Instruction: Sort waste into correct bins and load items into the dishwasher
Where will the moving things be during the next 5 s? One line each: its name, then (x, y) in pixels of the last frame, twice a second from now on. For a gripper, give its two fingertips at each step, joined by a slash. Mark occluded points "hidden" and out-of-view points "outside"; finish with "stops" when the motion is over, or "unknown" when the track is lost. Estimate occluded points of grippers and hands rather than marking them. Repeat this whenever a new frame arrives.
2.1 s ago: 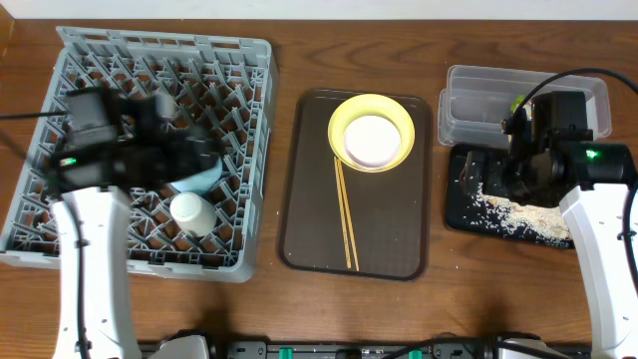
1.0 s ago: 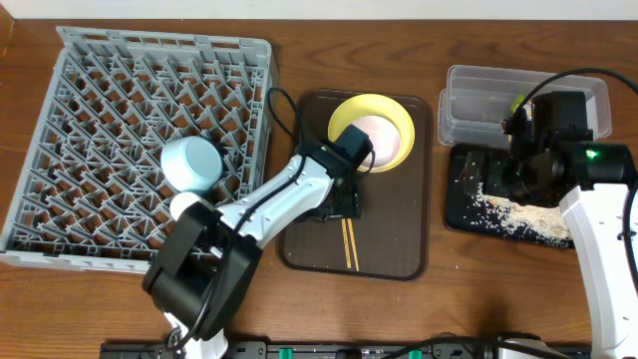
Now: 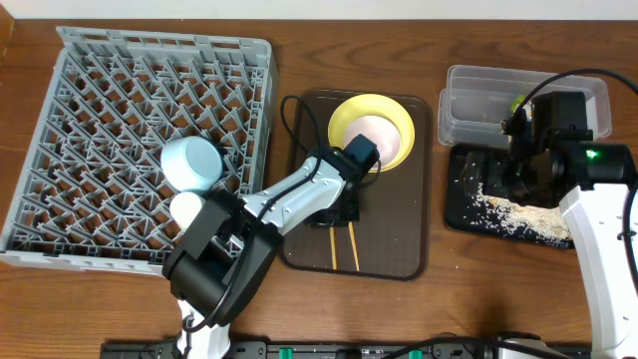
wooden chopstick: (330, 213) (321, 212) (279, 185) hidden hidden hidden hidden hidden hidden hidden hidden
wooden chopstick: (348, 214) (348, 214) (348, 214) (348, 214) (348, 214) (348, 214) (348, 214) (339, 214) (316, 205) (255, 168) (232, 168)
robot's left gripper: (326, 223)/(332, 222) (326, 223)/(328, 223) (281, 182)/(284, 182) (233, 170)/(236, 170) (233, 169)/(256, 171) (302, 185)/(329, 184) (335, 215)/(360, 217) (340, 220)/(342, 220) (313, 214)/(315, 215) (250, 164)/(252, 164) (232, 166)/(234, 166)

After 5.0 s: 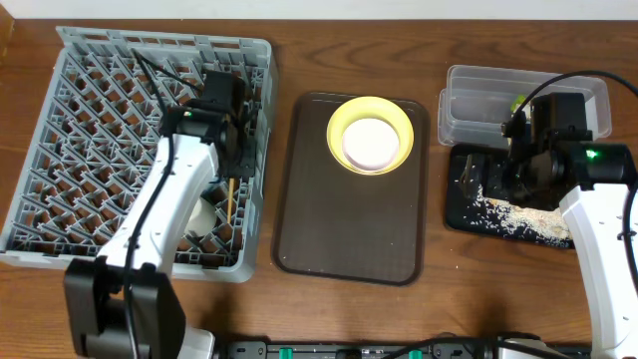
wooden chopstick: (232, 168) (243, 182) stops
small pink bowl: (370, 144) (370, 144) (370, 144) (370, 144) (369, 146) (354, 139) (343, 143) (319, 130) (281, 106) (240, 87) (227, 79)
yellow plate: (370, 136) (370, 136) (370, 136) (370, 136) (370, 136) (366, 136) (354, 139) (349, 141) stops
robot's left gripper: (232, 166)/(234, 166) (231, 164)/(258, 167) (323, 131)/(354, 145) (376, 127)/(408, 146) (377, 152)/(399, 165) (367, 156)/(375, 160) (368, 158)/(369, 159) (356, 149)/(358, 150) (306, 111)/(308, 112) (241, 81)/(242, 81) (229, 70)/(230, 70)
robot's right gripper: (463, 182)/(514, 192) (463, 182)/(514, 192) (463, 183)/(514, 193) (463, 185)/(514, 196) (465, 189)/(517, 199) (470, 189)/(523, 200) (479, 190)/(534, 201) stops

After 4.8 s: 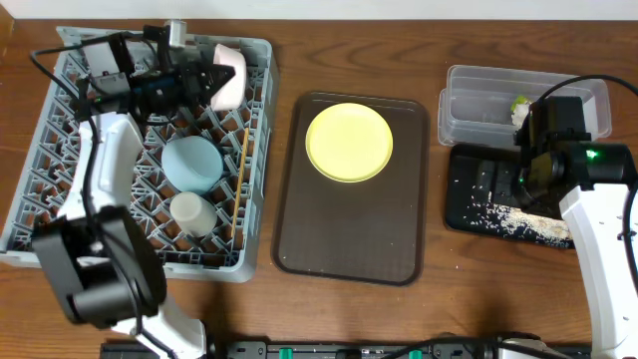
small pink bowl: (228, 77) (225, 83) (210, 91) (214, 98) stops
yellow plate: (349, 143) (349, 143) (349, 143) (349, 143) (349, 143) (349, 143) (349, 143) (345, 144) (327, 149) (319, 144) (302, 118)
robot's left gripper: (231, 69)/(232, 69) (222, 77)/(222, 77) (188, 89)/(189, 83) (154, 101)/(155, 80) (170, 114)/(199, 92) (292, 131)/(337, 137) (353, 163)/(386, 183) (354, 171)/(371, 186) (354, 174)/(356, 175) (352, 170)/(353, 171) (337, 133)/(338, 134)
robot's right gripper: (480, 191)/(535, 203) (480, 192)/(535, 204) (480, 194)/(535, 205) (480, 194)/(535, 206) (480, 194)/(535, 207) (502, 198)/(556, 222) (508, 198)/(560, 225) stops

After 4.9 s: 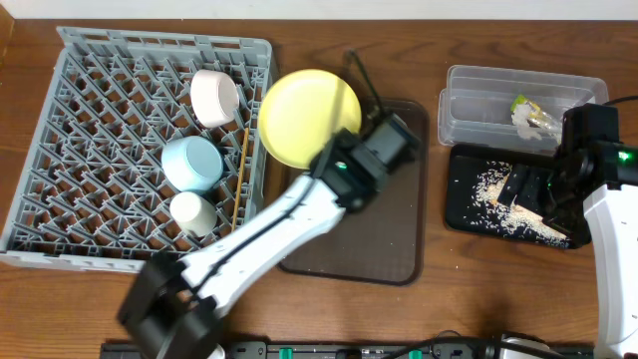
yellow plate: (309, 119) (272, 113) (260, 107) (252, 107) (233, 111) (225, 111) stops
robot's left gripper: (345, 142)/(347, 143) (301, 113)/(303, 114) (277, 92)/(279, 92) (272, 93)/(274, 93) (211, 99)/(236, 91) (178, 112)/(214, 100) (177, 196)/(224, 186) (157, 230)/(213, 221) (150, 258)/(209, 252) stops
robot's right gripper: (507, 200)/(560, 227) (507, 201)/(560, 228) (507, 201)/(560, 228) (507, 201)/(560, 228) (507, 201)/(560, 228) (489, 154)/(537, 175) (441, 153)/(491, 154) (453, 180)/(506, 179) (472, 241)/(530, 239) (473, 254)/(531, 252) (468, 215)/(525, 209)

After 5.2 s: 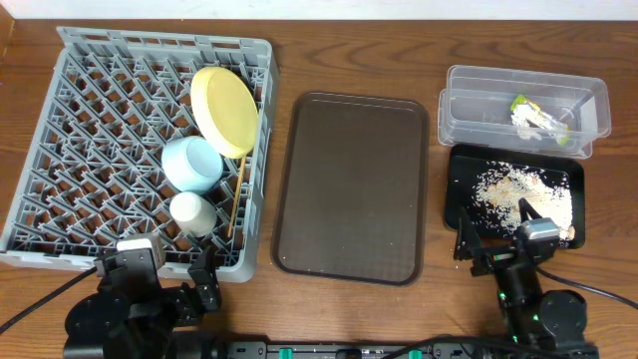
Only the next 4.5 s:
robot's left gripper: (150, 258)/(209, 251) (150, 258)/(209, 251) (150, 258)/(209, 251) (150, 258)/(209, 251) (152, 254)/(210, 247) (173, 220)/(225, 217) (173, 197)/(226, 198) (178, 204)/(230, 205) stops

